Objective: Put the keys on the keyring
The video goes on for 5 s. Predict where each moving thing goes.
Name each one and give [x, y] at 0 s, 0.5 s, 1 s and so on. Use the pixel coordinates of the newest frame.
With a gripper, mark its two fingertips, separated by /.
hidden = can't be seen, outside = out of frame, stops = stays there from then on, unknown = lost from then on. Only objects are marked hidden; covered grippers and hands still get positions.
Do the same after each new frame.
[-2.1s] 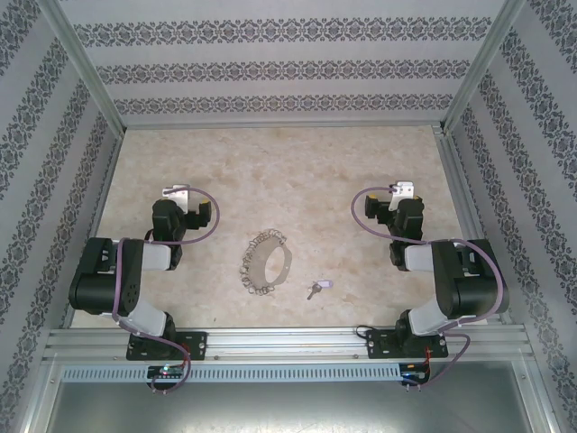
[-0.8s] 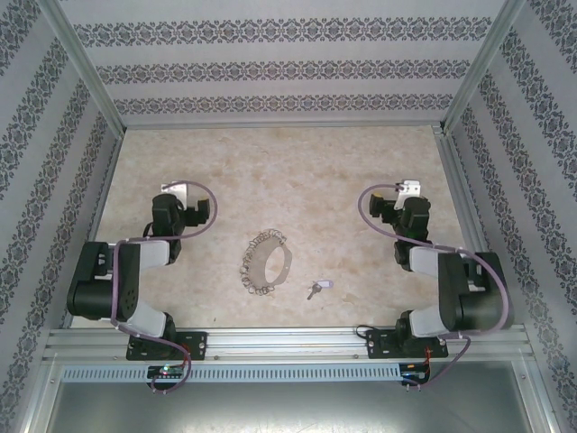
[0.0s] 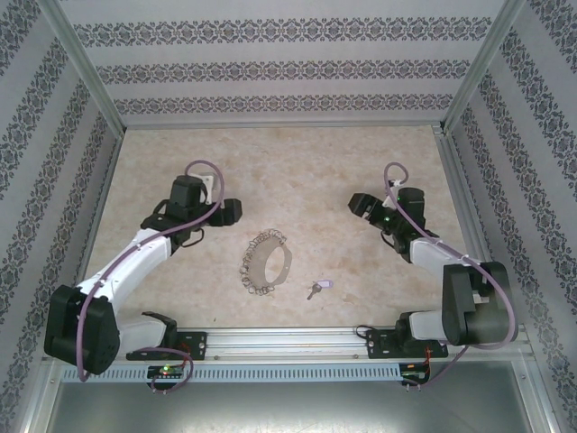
robot's left gripper: [211, 207]/[237, 207] [257, 234]/[277, 238] [279, 243]/[295, 246] [278, 245]/[293, 248] [279, 247]/[294, 250] [285, 240]/[300, 243] [284, 239]/[299, 242] [279, 235]/[293, 238] [279, 236]/[291, 239] [280, 237]/[289, 239] [286, 232]/[287, 233]
robot's right gripper: [352, 199]/[367, 207] [336, 214]/[350, 223] [336, 208]/[350, 218] [337, 208]/[352, 218] [337, 208]/[352, 218] [337, 210]/[351, 220] [337, 210]/[351, 220] [337, 210]/[351, 219] [337, 208]/[351, 218] [337, 210]/[351, 219] [339, 203]/[360, 213]

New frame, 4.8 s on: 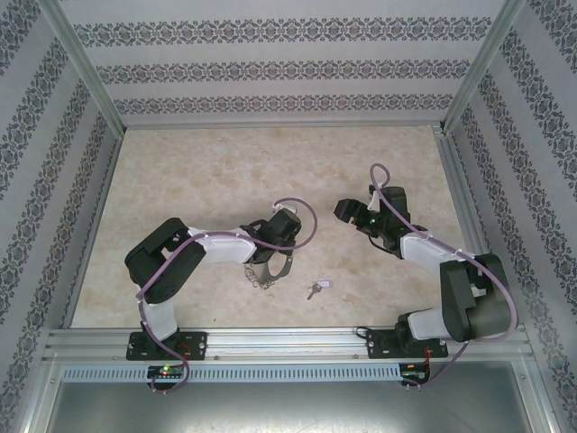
oval metal plate with keyrings: [269, 256] [269, 256] [271, 255] [284, 246] [288, 246] [296, 240] [301, 237] [303, 234] [297, 233] stops
robot's left gripper: [284, 235]/[287, 236] [287, 229]/[288, 229] [284, 228]/[284, 229] [298, 222]/[298, 223] [299, 222]/[299, 222] [300, 215]/[300, 215] [299, 212]/[299, 212] [300, 212]/[300, 212] [298, 210]/[298, 210] [298, 207]/[298, 207] [297, 201]/[300, 206]
robot's right gripper: [337, 208]/[353, 217] [339, 203]/[360, 213] [329, 200]/[341, 203] [313, 210]/[318, 208] [310, 209]/[312, 208] [306, 212]/[307, 211] [302, 210]/[305, 207] [302, 211]/[304, 209] [301, 209]/[301, 209] stops

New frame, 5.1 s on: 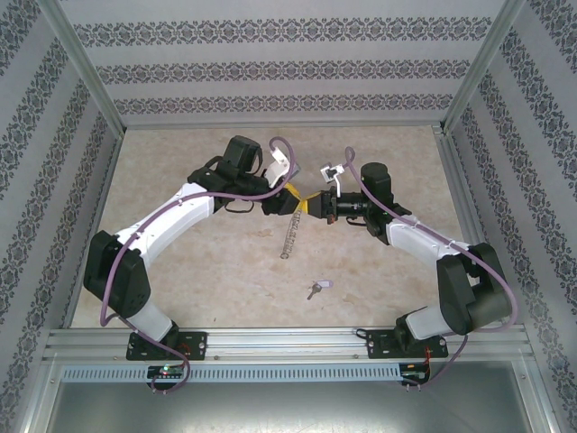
oval metal plate with keyrings: [292, 231] [288, 222] [295, 222] [299, 229] [302, 235] [302, 235] [302, 235] [281, 242] stops
robot's left gripper: [298, 197]/[302, 204] [282, 185]/[290, 192] [286, 189]/[292, 196] [291, 197]/[294, 203] [284, 200]/[290, 205] [270, 199]/[281, 202] [261, 192]/[274, 195] [256, 190]/[271, 194] [267, 204]/[281, 208] [300, 225]/[309, 230] [305, 236]/[312, 240]
robot's right gripper: [298, 204]/[299, 204] [299, 198]/[300, 198] [299, 196]/[299, 196] [299, 196]/[299, 196] [321, 184]/[327, 184] [325, 212]/[333, 218] [313, 225]/[321, 231] [279, 242]/[289, 247] [321, 200]/[333, 208] [343, 189]/[365, 203] [350, 186]/[367, 202]

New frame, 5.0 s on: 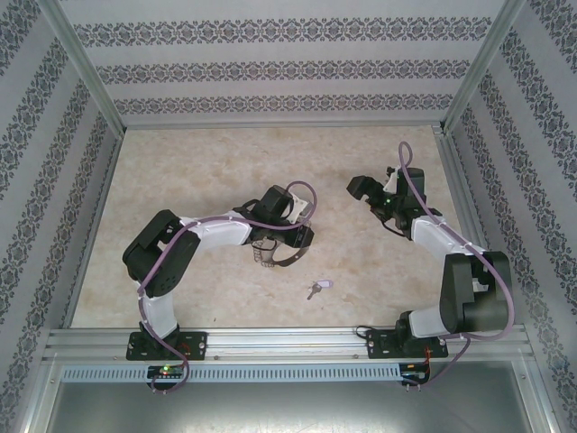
oval metal plate with keyrings: [281, 242] [281, 242] [282, 242] [283, 241] [284, 238] [282, 229] stops
robot's left gripper: [305, 236]/[312, 239] [304, 233]/[311, 236] [303, 232]/[310, 236] [306, 231]/[313, 234] [308, 228]/[309, 229] [303, 225]/[303, 225] [302, 210]/[302, 210] [300, 209]/[301, 209] stops
robot's right gripper: [350, 186]/[366, 202] [349, 186]/[365, 200] [349, 184]/[365, 199] [349, 184]/[365, 199] [347, 186]/[365, 200] [341, 191]/[350, 198] [313, 193]/[318, 194] [312, 199]/[315, 200] [302, 209]/[305, 210] stops

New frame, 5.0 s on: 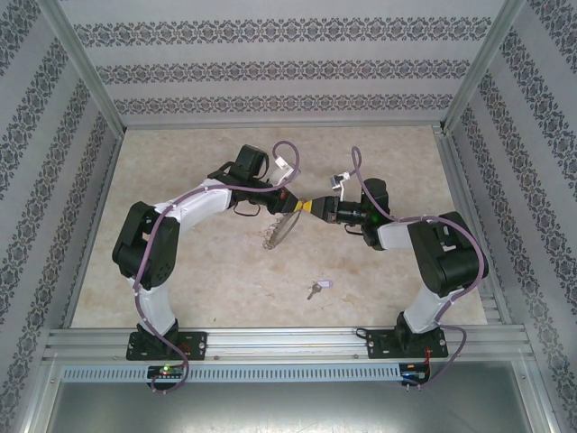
robot's left gripper: [300, 205]/[300, 205] [300, 205]/[300, 205] [300, 205]/[300, 205] [300, 205]/[300, 205] [301, 206]/[301, 206] [299, 204]/[299, 204] [298, 197]/[303, 201] [283, 195]/[290, 197] [282, 206]/[288, 204] [298, 223]/[304, 224] [297, 228]/[303, 230]
robot's right gripper: [304, 206]/[305, 206] [306, 205]/[308, 206] [306, 203]/[308, 205] [305, 203]/[307, 205] [304, 203]/[305, 204] [303, 202]/[303, 202] [301, 206]/[301, 206] [300, 208]/[300, 208] [300, 206]/[300, 206] [321, 202]/[324, 207] [322, 207]/[326, 213]

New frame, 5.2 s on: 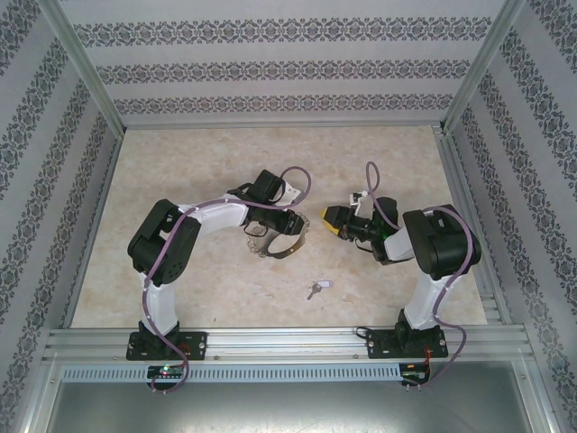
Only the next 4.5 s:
robot's left gripper: [296, 226]/[302, 229] [284, 214]/[291, 217] [279, 214]/[287, 217] [285, 215]/[292, 219] [294, 224]/[300, 228] [295, 224]/[300, 227] [298, 220]/[303, 223] [297, 222]/[302, 225] [291, 222]/[298, 226] [292, 221]/[298, 225]
robot's right gripper: [319, 214]/[323, 220] [303, 221]/[308, 227] [298, 212]/[303, 218] [301, 214]/[307, 220] [318, 225]/[326, 228] [314, 234]/[319, 235] [311, 230]/[315, 230] [309, 228]/[312, 229] stops

